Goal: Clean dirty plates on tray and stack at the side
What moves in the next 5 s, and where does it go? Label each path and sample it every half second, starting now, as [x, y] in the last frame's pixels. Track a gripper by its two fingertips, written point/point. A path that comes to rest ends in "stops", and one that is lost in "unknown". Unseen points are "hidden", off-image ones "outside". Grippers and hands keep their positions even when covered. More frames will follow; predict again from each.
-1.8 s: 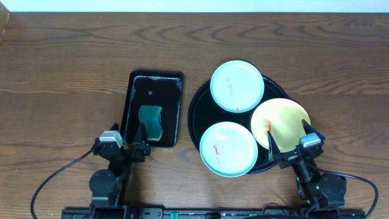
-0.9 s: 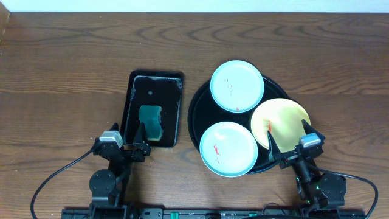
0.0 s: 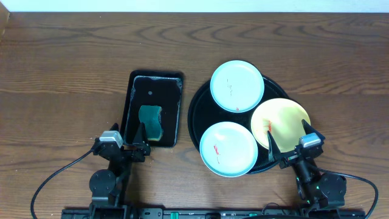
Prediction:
light blue plate: [229, 149] [229, 149] [229, 149] [229, 149] [229, 149] [229, 149] [229, 149] [229, 149] [229, 149] [228, 147] [225, 138]
robot's left gripper: [117, 124]/[142, 124] [117, 124]/[142, 124] [117, 124]/[142, 124] [117, 124]/[142, 124] [116, 118]/[141, 119] [109, 105]/[138, 101] [134, 120]/[157, 116] [147, 125]/[153, 123] [145, 125]/[157, 121] [143, 120]/[157, 116] [142, 120]/[157, 116]
robot's right gripper: [269, 131]/[301, 121] [269, 131]/[301, 121] [269, 131]/[301, 121] [268, 131]/[300, 121] [268, 133]/[301, 117] [268, 99]/[298, 90] [252, 115]/[274, 110] [248, 126]/[267, 122] [258, 143]/[271, 144] [251, 153]/[258, 154] [253, 134]/[253, 134]

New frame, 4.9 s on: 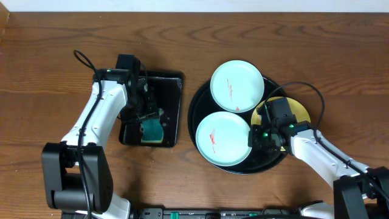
green and yellow sponge: [151, 126] [151, 127] [151, 129] [158, 123] [180, 114] [214, 121] [214, 122] [206, 122] [227, 125] [215, 131] [219, 121]
light blue plate: [224, 139] [226, 135] [227, 132] [227, 130] [225, 130] [224, 130] [223, 129] [222, 127] stops
light blue plate: [237, 86] [239, 84] [241, 81] [242, 79] [242, 79] [243, 79] [246, 80] [249, 80] [253, 80] [253, 80] [256, 81]
yellow plate: [281, 124] [282, 121] [283, 118] [284, 116] [285, 116] [285, 116] [285, 119] [286, 122] [288, 123] stops
robot's left gripper: [142, 120]/[157, 116] [143, 120]/[159, 116] [153, 127]/[155, 127] [151, 121]/[152, 121] [184, 110]/[185, 110] [221, 118]/[222, 118] [216, 130]/[217, 130] [206, 122]/[207, 122] [234, 126]/[235, 126] [212, 131]/[213, 132] [212, 121]/[214, 121]
robot's right gripper: [250, 138]/[250, 138] [251, 132]/[255, 132] [250, 127]/[259, 127] [251, 135]/[260, 135] [249, 128]/[249, 128] stops

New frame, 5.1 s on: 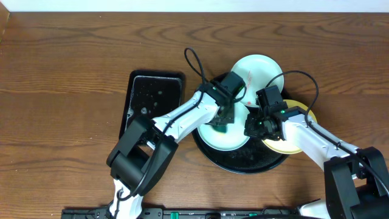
green and yellow sponge: [220, 119] [225, 127] [201, 120] [168, 105] [157, 109] [151, 118] [148, 121] stops
light blue plate: [224, 125] [225, 127] [229, 127] [237, 127] [237, 124] [235, 120] [235, 117] [235, 113] [235, 111] stops
robot's left gripper: [223, 118]/[224, 118] [235, 128]/[236, 128] [200, 117]/[202, 117] [167, 97]/[169, 96] [139, 111]/[153, 107] [138, 109]/[155, 105] [134, 108]/[155, 103] stops
robot's right gripper: [251, 131]/[251, 131] [252, 131]/[252, 131] [251, 131]/[251, 131] [264, 128]/[264, 128] [272, 117]/[272, 117] [260, 114]/[260, 114] [256, 112]/[256, 112] [256, 109]/[256, 109] stops

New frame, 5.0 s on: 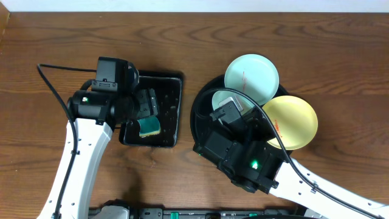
light blue plate: [236, 110] [236, 110] [292, 100] [348, 90] [349, 115] stops
robot's right gripper: [257, 108]/[257, 108] [257, 108]/[257, 108] [292, 98]/[292, 98] [376, 110]/[376, 110] [369, 122]/[377, 136] [323, 99]/[341, 109] [311, 120]/[320, 122] [312, 130]/[312, 130] [304, 121]/[308, 122] [314, 120]/[325, 124] [316, 130]/[316, 130]

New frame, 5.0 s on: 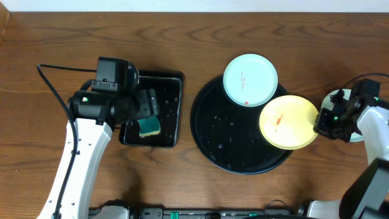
green and yellow sponge: [148, 121] [148, 121] [149, 121] [150, 122] [152, 123] [152, 124] [152, 125] [152, 126] [151, 128] [185, 113] [219, 125]
yellow plate: [289, 122] [255, 129] [235, 134] stops
robot's left gripper: [133, 108]/[158, 103] [133, 108]/[158, 103] [133, 109]/[158, 104] [141, 122]/[158, 117] [148, 127]/[152, 126] [137, 115]/[151, 110] [142, 117]/[155, 114] [146, 122]/[155, 119] [149, 124]/[151, 124] [187, 111]/[188, 111] [219, 122]/[220, 122]
robot's right gripper: [316, 130]/[316, 130] [275, 126]/[275, 126] [261, 132]/[268, 132] [263, 113]/[270, 112] [264, 115]/[270, 114] [264, 115]/[269, 115] [264, 117]/[269, 116] [263, 118]/[271, 117] [270, 120]/[276, 120] [263, 128]/[268, 128] [260, 133]/[260, 133]

